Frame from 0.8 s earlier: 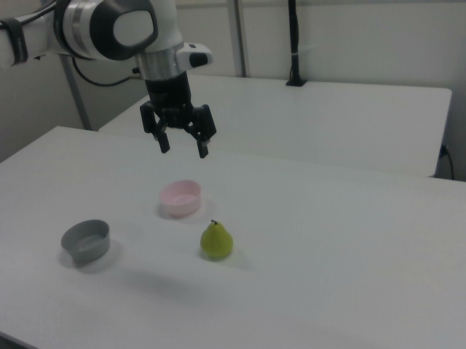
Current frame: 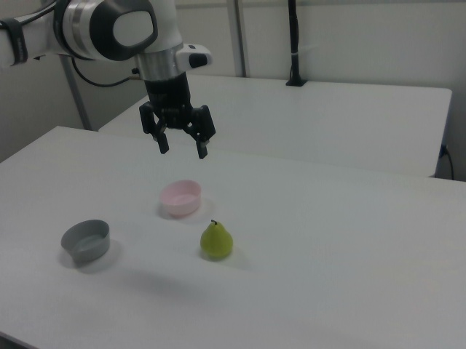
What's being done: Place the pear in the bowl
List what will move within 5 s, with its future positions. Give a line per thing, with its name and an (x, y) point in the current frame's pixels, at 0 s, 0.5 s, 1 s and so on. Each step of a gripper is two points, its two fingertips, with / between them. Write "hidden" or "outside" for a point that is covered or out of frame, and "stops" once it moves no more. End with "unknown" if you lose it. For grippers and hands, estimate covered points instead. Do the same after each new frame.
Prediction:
green pear: (216, 241) (216, 241) (216, 241) (216, 241) (216, 241) (216, 238) (215, 228) (205, 191) (179, 176) (171, 175) (174, 183)
gripper: (203, 156)/(168, 152) (206, 165)/(171, 160) (222, 188)/(189, 184) (231, 219)/(199, 217) (232, 237)/(200, 236) (231, 242)/(202, 241) (231, 230)/(203, 230) (222, 193)/(193, 193) (188, 178)/(162, 176) (184, 174)/(161, 171) (188, 196)/(167, 194)

